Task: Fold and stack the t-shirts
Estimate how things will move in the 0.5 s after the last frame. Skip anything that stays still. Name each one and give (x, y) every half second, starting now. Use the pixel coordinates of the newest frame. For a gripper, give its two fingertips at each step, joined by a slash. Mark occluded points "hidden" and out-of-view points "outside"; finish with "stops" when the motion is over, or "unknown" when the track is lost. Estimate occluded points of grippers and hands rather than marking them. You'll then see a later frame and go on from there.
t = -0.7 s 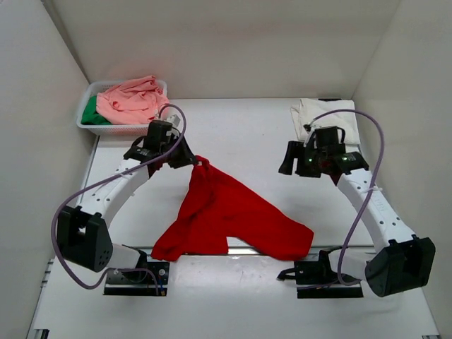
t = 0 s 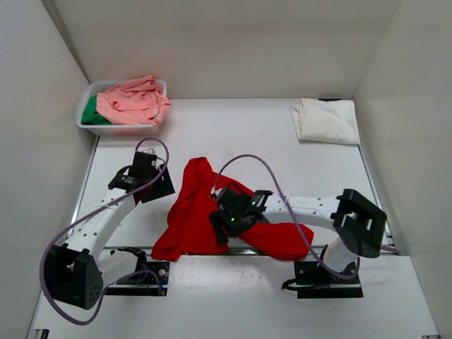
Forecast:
robot's right gripper: (218, 243)/(232, 236) (217, 249)/(218, 248)

